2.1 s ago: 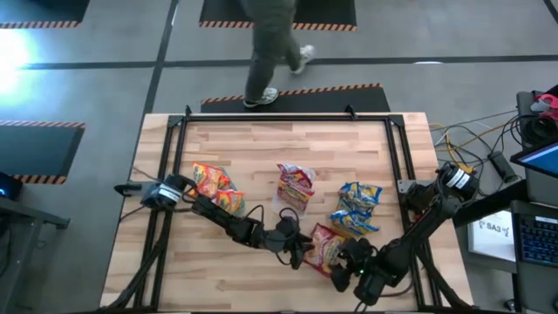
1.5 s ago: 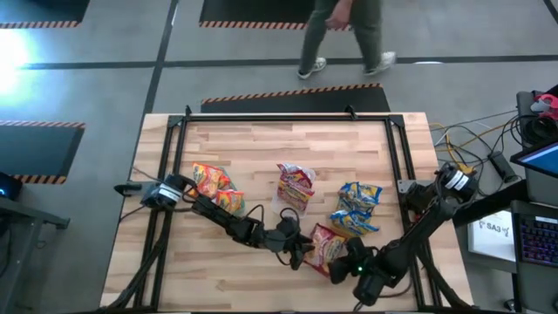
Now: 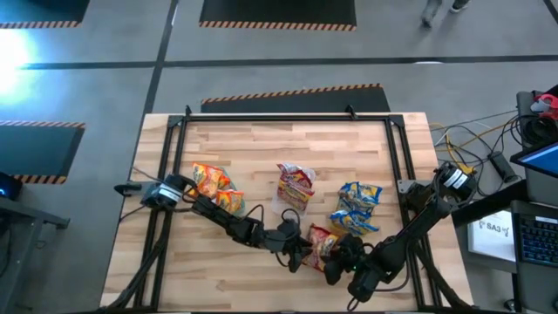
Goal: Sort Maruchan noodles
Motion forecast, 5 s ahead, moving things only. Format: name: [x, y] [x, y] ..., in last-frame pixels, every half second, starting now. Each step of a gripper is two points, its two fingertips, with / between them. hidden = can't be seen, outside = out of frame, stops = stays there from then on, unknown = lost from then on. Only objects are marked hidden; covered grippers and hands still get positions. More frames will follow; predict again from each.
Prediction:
pink Maruchan noodle packet: [322, 249] [320, 249] [321, 245] [319, 222] [310, 209] [301, 199] [297, 198] stops
robot's left gripper: [312, 246]/[314, 252] [314, 245]/[315, 251] [300, 245]/[302, 251] [293, 255]/[294, 261] [287, 271]/[287, 278] [282, 266]/[282, 273] [282, 264]/[283, 271] stops
robot's right gripper: [322, 258]/[325, 255] [325, 262]/[326, 261] [326, 262]/[326, 262] [323, 231]/[323, 231] [315, 200]/[315, 200] [307, 198]/[307, 198] [306, 202]/[306, 202] [303, 205]/[303, 205] [302, 199]/[302, 199] [301, 199]/[301, 197] [307, 194]/[308, 188]

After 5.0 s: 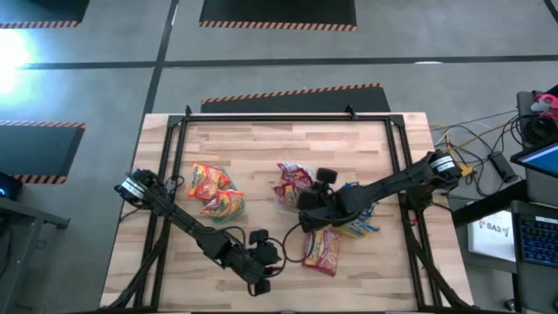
pink Maruchan noodle packet: [322, 250] [322, 250] [322, 250] [322, 250] [322, 249] [322, 249] [320, 249] [315, 249] [313, 251] [311, 253] [310, 255]
robot's left gripper: [282, 260]/[282, 267] [288, 250]/[290, 257] [295, 247]/[298, 253] [296, 249]/[298, 255] [296, 248]/[300, 257] [301, 248]/[306, 256] [302, 240]/[308, 247] [301, 242]/[307, 248] [296, 248]/[301, 255] [298, 249]/[304, 255] [301, 253]/[301, 254]
robot's right gripper: [307, 194]/[308, 188] [313, 223]/[317, 217] [321, 257]/[325, 251] [325, 263]/[328, 257] [320, 270]/[323, 264] [333, 263]/[337, 258] [333, 261]/[336, 256] [325, 260]/[327, 255] [322, 260]/[324, 256] [316, 263]/[318, 259] [317, 265]/[319, 260]

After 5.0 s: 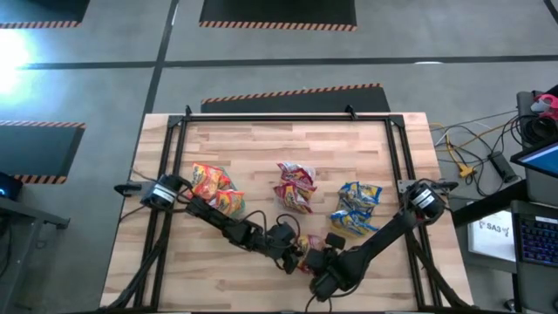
pink Maruchan noodle packet: [294, 198] [294, 198] [294, 198] [294, 198] [294, 198] [294, 198] [295, 191] stops
pink Maruchan noodle packet: [310, 255] [308, 257] [299, 252] [295, 238] [294, 220] [294, 202] [294, 186] [293, 181] [295, 178] [295, 174] [293, 173]
robot's left gripper: [301, 253]/[301, 254] [300, 255]/[300, 255] [297, 250]/[297, 250] [291, 223]/[291, 223] [289, 198]/[289, 198] [290, 189]/[290, 189] [289, 180]/[289, 181] [288, 176]/[288, 177] [294, 172]/[294, 172] [289, 160]/[290, 163] [284, 164]/[286, 171]

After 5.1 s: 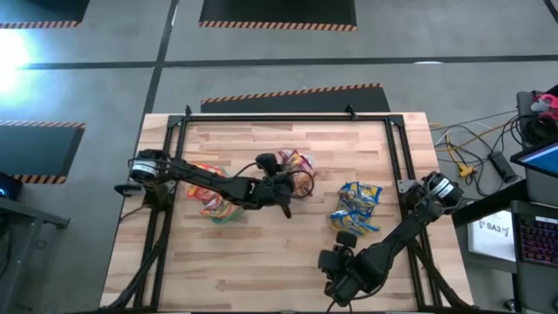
robot's left gripper: [286, 163]/[288, 171] [282, 164]/[286, 172] [253, 189]/[258, 199] [246, 211]/[249, 221] [242, 204]/[246, 213] [240, 199]/[245, 208] stops
robot's right gripper: [327, 267]/[329, 258] [329, 264]/[330, 254] [331, 246]/[333, 238] [332, 243]/[332, 233] [341, 247]/[337, 238] [346, 249]/[341, 240] [354, 243]/[349, 234] [362, 231]/[358, 221] [369, 223]/[365, 214] stops

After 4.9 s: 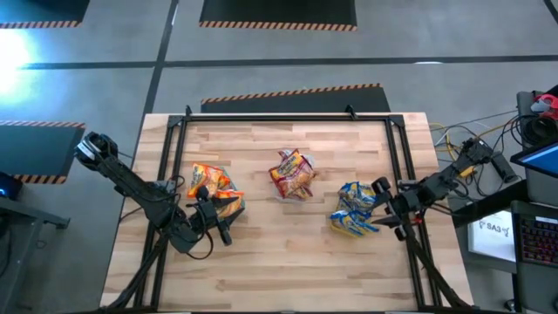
robot's left gripper: [239, 198]/[244, 207] [239, 196]/[244, 205] [240, 205]/[243, 214] [240, 198]/[244, 207] [227, 185]/[229, 193] [221, 204]/[219, 214] [216, 200]/[213, 210] [213, 198]/[210, 208] [216, 201]/[213, 211] [218, 203]/[216, 213] [219, 204]/[217, 214]

